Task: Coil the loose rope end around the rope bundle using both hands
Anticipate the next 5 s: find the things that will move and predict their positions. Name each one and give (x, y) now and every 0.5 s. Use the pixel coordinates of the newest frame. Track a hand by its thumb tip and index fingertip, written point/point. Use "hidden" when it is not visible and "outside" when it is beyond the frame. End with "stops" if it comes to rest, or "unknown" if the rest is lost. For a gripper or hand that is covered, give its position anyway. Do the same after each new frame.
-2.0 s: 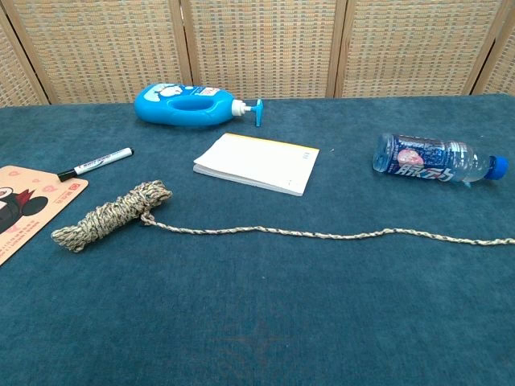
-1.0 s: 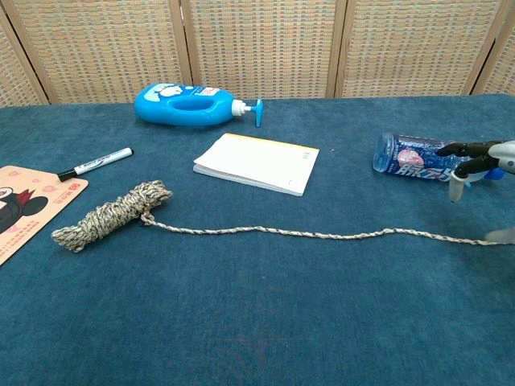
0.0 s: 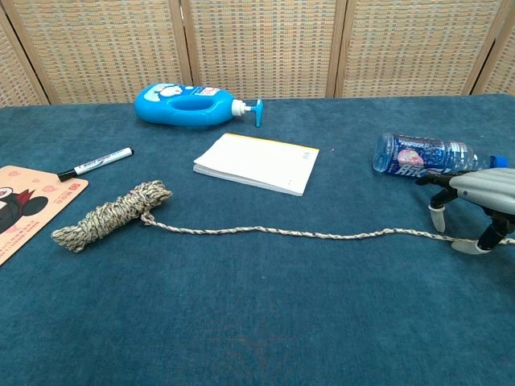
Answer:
beige braided rope bundle: (121, 212) (121, 212) (121, 212) (121, 212) (121, 212) (121, 212) (121, 212) (121, 211) (116, 194) (129, 163) (177, 137)
left robot hand: outside outside outside outside (37, 217)/(55, 129) (90, 246)/(100, 170) (103, 245)/(109, 195) (105, 232)/(108, 206) (100, 210)/(103, 189) (107, 176)/(115, 156) (151, 144)/(166, 126)
right robot hand: (452, 245)/(441, 232) (459, 243)/(451, 235) (463, 237)/(460, 232) (471, 228)/(468, 222) (475, 219)/(471, 213) (476, 214)/(472, 208) (477, 213)/(473, 207) (476, 213)/(472, 207) (477, 210)/(473, 205) (477, 197)/(473, 191) (469, 131)/(463, 124)

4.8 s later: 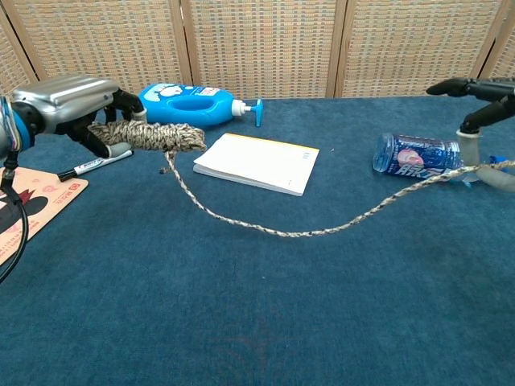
beige braided rope bundle: (154, 138) (210, 137) (231, 150) (243, 155) (250, 172) (265, 146) (278, 91) (291, 35) (276, 12) (255, 7) (262, 26)
left robot hand: (130, 146)/(144, 127) (183, 142)/(199, 125) (205, 155)/(222, 137) (218, 161)/(235, 143) (224, 177)/(246, 159) (233, 155)/(256, 131) (243, 109)/(262, 77) (260, 56)/(273, 20) (263, 29)/(254, 0) (243, 22)/(236, 0) (238, 44)/(241, 14)
right robot hand: (478, 171)/(472, 166) (456, 71)/(450, 62) outside outside outside outside outside (406, 18)/(405, 10) (411, 79)/(410, 72) (412, 94)/(408, 87) (389, 64)/(384, 56)

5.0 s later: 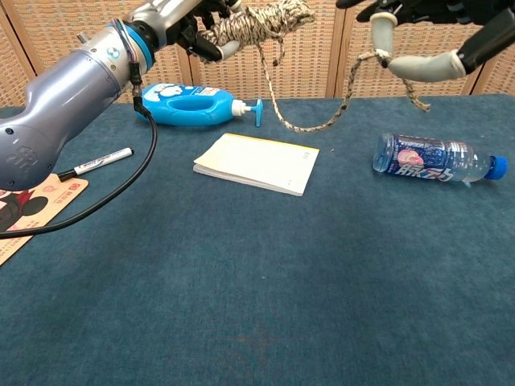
beige braided rope bundle: (262, 26) (274, 61) (284, 106) (288, 118) (295, 123) (303, 135) (309, 131) (317, 89) (316, 37) (286, 16) (277, 15)
left robot hand: (238, 44)/(241, 14) (250, 76)/(258, 51) (260, 119)/(273, 96) (264, 130)/(277, 107) (271, 133)/(284, 112) (279, 144)/(295, 123) (281, 142)/(300, 116) (282, 108)/(301, 75) (282, 63)/(296, 26) (262, 38)/(265, 2) (256, 36)/(255, 2)
right robot hand: (389, 64)/(384, 56) outside outside outside outside outside outside outside (370, 41)/(367, 33) (370, 75)/(367, 67) (355, 108)/(348, 97)

